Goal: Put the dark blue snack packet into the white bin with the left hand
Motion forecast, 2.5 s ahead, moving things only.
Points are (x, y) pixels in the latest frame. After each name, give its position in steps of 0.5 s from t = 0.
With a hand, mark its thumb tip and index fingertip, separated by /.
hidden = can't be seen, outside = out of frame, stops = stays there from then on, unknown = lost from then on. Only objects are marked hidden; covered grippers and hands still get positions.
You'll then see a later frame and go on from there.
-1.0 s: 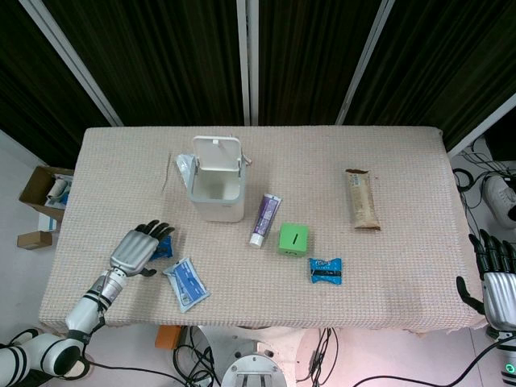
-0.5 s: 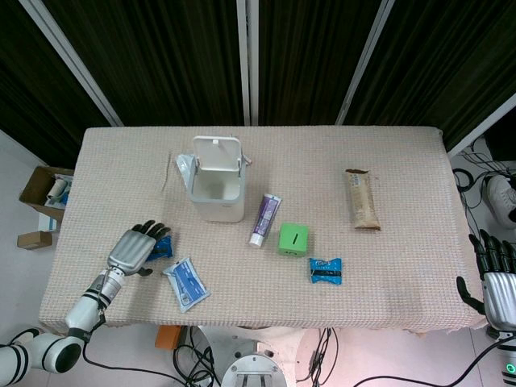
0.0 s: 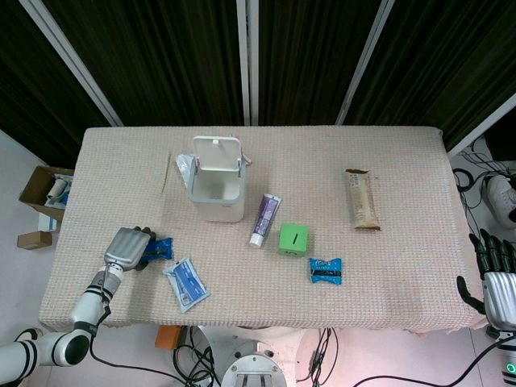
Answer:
dark blue snack packet: (156, 250) (156, 241) (131, 198) (192, 181) (206, 170) (216, 187)
left robot hand: (145, 264)/(154, 238) (148, 255)/(154, 227) (127, 214)/(132, 185) (185, 199)/(193, 165) (202, 185)/(214, 139) (159, 211)/(167, 163)
right robot hand: (460, 277)/(471, 235) (460, 277)/(472, 235) (460, 278)/(472, 235) (464, 277)/(476, 235) stops

